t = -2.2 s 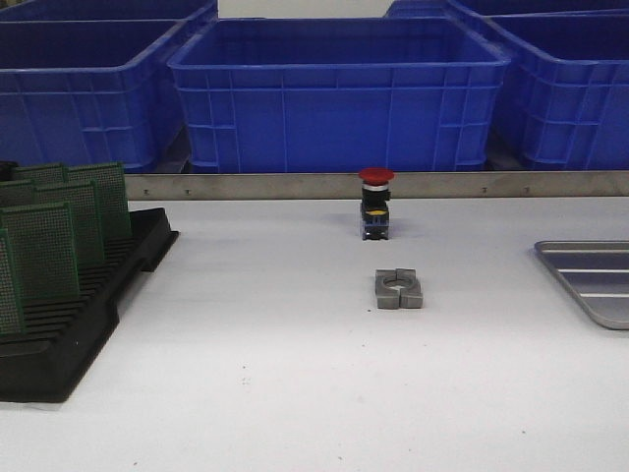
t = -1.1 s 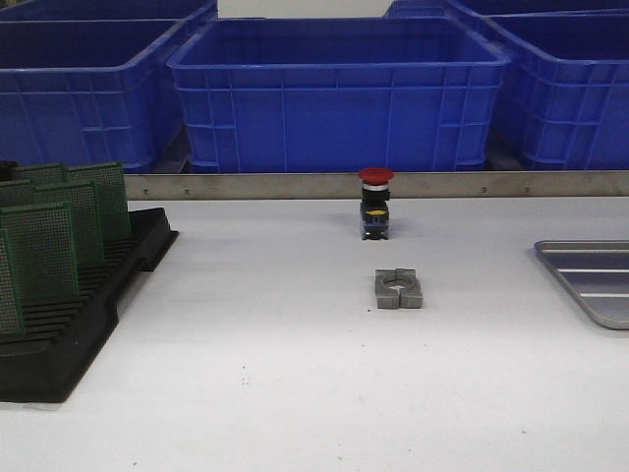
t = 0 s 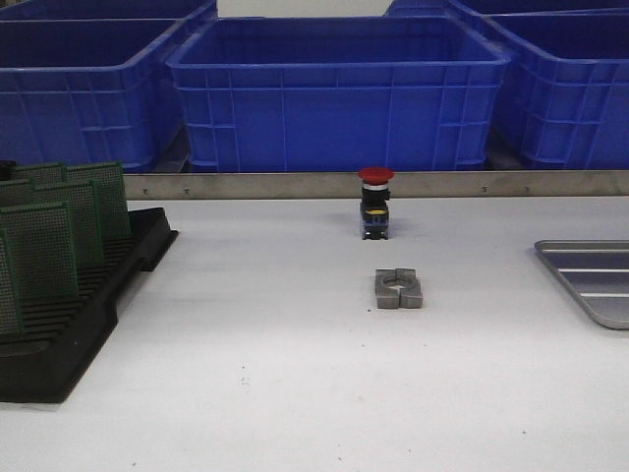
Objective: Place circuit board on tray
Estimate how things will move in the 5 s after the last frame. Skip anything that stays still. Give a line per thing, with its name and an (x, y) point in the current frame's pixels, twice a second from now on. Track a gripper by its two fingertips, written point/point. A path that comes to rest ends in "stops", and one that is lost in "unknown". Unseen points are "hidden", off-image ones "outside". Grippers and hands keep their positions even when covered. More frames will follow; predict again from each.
green perforated circuit board: (6, 283) (6, 283) (4, 290) (13, 216) (166, 93) (263, 67) (322, 67) stops
robot's left gripper: outside outside outside outside (133, 71)/(133, 71) (267, 40)/(266, 40) (279, 40)/(278, 40) stops
robot's right gripper: outside outside outside outside outside outside outside outside outside (546, 91)/(576, 76) (353, 113)/(382, 95)

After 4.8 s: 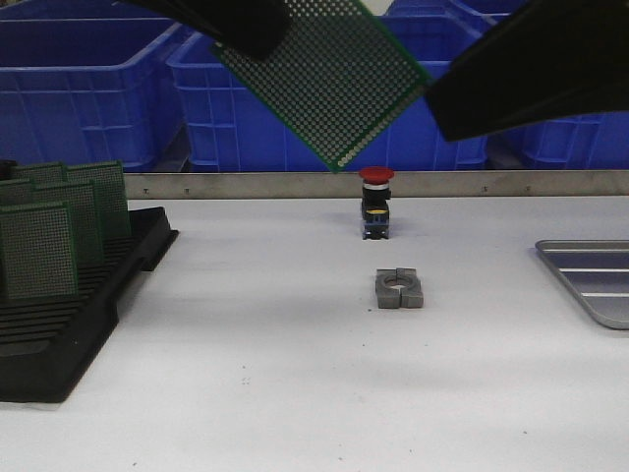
green perforated circuit board: (322, 67) (322, 67) (384, 100) (536, 161) (621, 207) (621, 258) (621, 288) stops
robot's left gripper: (279, 40)/(278, 40) (279, 40)/(278, 40) (291, 34)/(271, 41) (292, 32)/(274, 40) (292, 32)/(274, 40) (292, 32)/(274, 40) (171, 112)/(140, 144) (24, 157)/outside outside outside outside
robot's right gripper: (424, 104)/(451, 83) (331, 103)/(339, 99) (352, 105)/(353, 105) (592, 154)/(593, 154) outside outside outside stops

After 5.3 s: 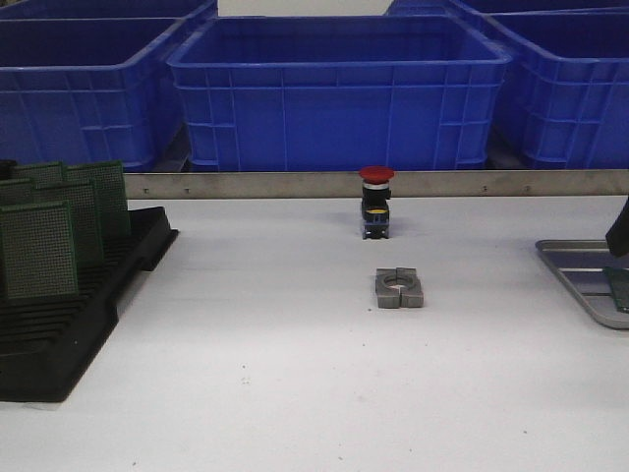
green perforated circuit board: hidden hidden (68, 91) (276, 155) (304, 150) (331, 145) (381, 159) (466, 207) (557, 262) (611, 294) (611, 294)
robot's left gripper: outside outside (82, 83)/(82, 84) (291, 137)/(291, 137) (361, 118)/(361, 118) (365, 117)/(365, 118) (362, 112)/(371, 122) (359, 107)/(370, 117) (362, 102)/(374, 111) (361, 104)/(371, 108) (254, 66)/(254, 66)
robot's right gripper: outside outside (625, 258)/outside (478, 226)/(498, 211) (380, 238)/(389, 205) (362, 183)/(366, 179) (367, 187)/(368, 187) (519, 202)/(520, 203) outside (620, 203)/outside outside

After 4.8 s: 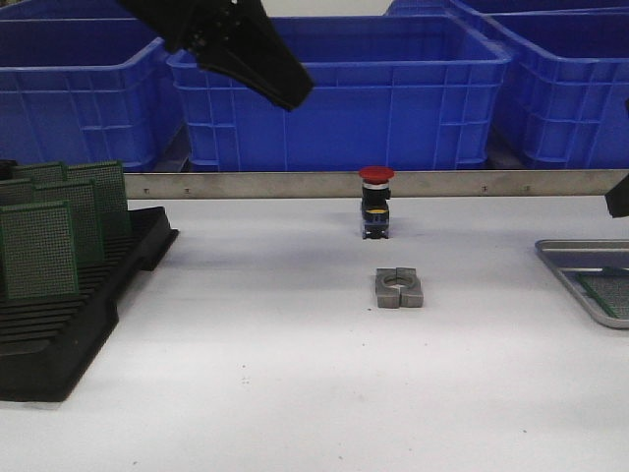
robot's left gripper: (311, 100)/(312, 99) (182, 3)/(182, 3) outside outside outside outside outside outside outside stops
robot's right gripper: outside (627, 107)/(627, 107) outside outside outside outside outside outside outside outside outside

